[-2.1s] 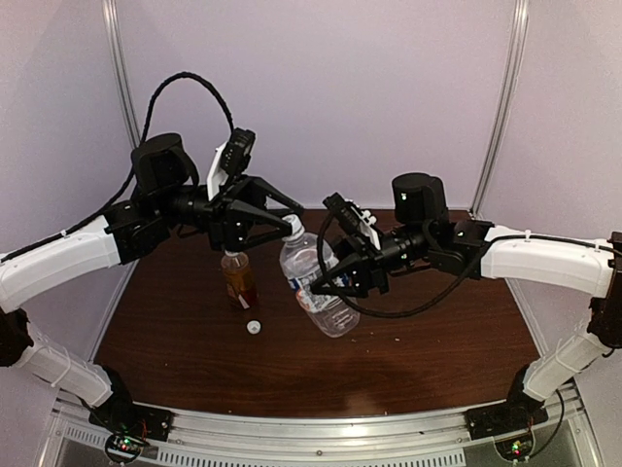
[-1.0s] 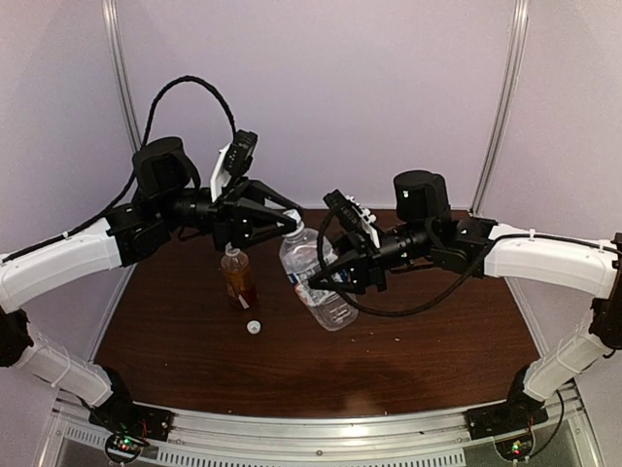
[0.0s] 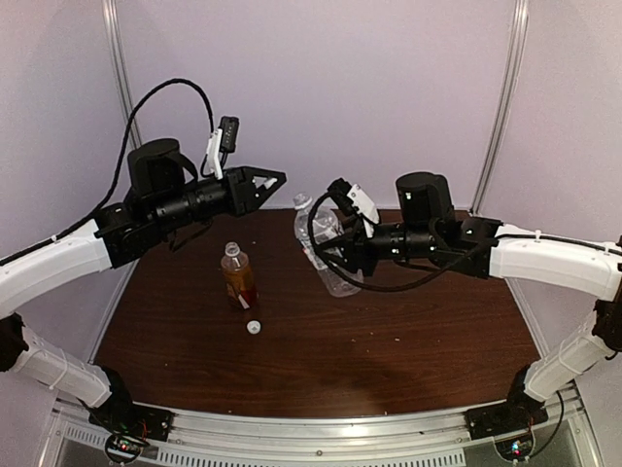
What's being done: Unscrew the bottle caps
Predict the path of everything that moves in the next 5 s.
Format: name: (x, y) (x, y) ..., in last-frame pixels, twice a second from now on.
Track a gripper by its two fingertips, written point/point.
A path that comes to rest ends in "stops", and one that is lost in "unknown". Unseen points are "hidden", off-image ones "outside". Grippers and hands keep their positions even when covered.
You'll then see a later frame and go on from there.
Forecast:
clear plastic water bottle: (328, 248) (341, 242) (369, 242) (396, 246) (401, 248) (405, 249) stops
white water bottle cap: (270, 183) (290, 315) (324, 393) (329, 402) (329, 402) (329, 402) (330, 402) (330, 397) (325, 372) (325, 344) (327, 334)
robot's left gripper: (276, 178)/(285, 178) (272, 202)/(284, 206) (285, 249)/(298, 260) (320, 336)/(328, 365) (327, 383)/(329, 415) (327, 389)/(328, 413) (330, 390)/(331, 410) (331, 393)/(331, 408) (322, 363)/(325, 376) (321, 329)/(326, 340) (322, 321)/(332, 338)
robot's right gripper: (316, 251)/(324, 239) (333, 244)/(342, 234) (361, 241)/(371, 233) (387, 244)/(399, 239) (392, 245)/(404, 241) (396, 246)/(407, 242) (395, 248)/(407, 243) stops

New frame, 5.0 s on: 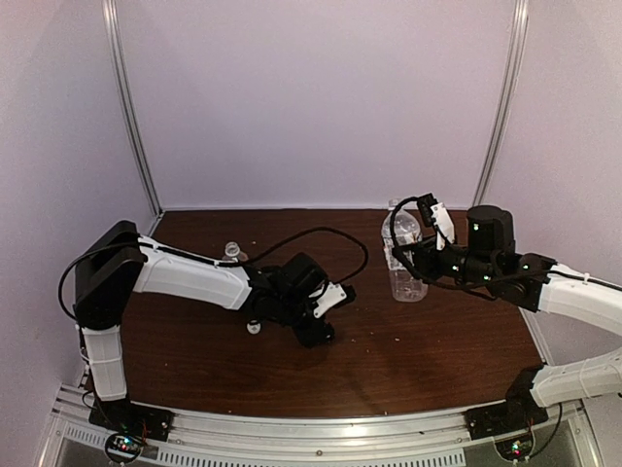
clear plastic water bottle: (404, 253) (403, 254) (385, 267) (365, 285) (358, 290) (357, 288) (355, 286) (348, 284) (329, 274) (318, 274) (320, 279)
robot's left gripper: (322, 320)/(332, 338) (314, 293)/(332, 324) (306, 230)/(329, 260) (332, 214)/(348, 235) (347, 235)/(355, 246) (350, 237)/(355, 244) (350, 236)/(354, 242) (343, 233)/(347, 240) (315, 226)/(323, 233) (322, 237)/(331, 243) (324, 242)/(333, 247)
robot's right gripper: (394, 252)/(405, 247) (395, 251)/(405, 246) (374, 271)/(381, 263) (352, 293)/(356, 281) (349, 294)/(353, 282) (349, 293)/(353, 280) (348, 292)/(354, 275) (344, 296)/(360, 266) (351, 282)/(375, 256) (356, 275)/(383, 251) (358, 276)/(386, 253)

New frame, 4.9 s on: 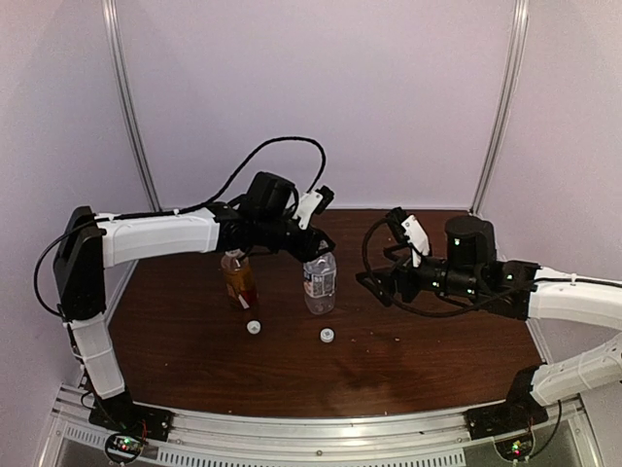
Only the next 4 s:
robot's left gripper: (324, 241)/(332, 247) (323, 241)/(334, 248) (315, 231)/(338, 247) (256, 202)/(290, 220) (171, 195)/(211, 205) (141, 201)/(177, 202) (143, 210)/(178, 216) stops
robot's right gripper: (358, 276)/(385, 253) (363, 275)/(390, 252) (367, 276)/(396, 254) (368, 251)/(404, 235) (394, 226)/(431, 218) (420, 199)/(457, 196) (429, 199)/(466, 195) stops

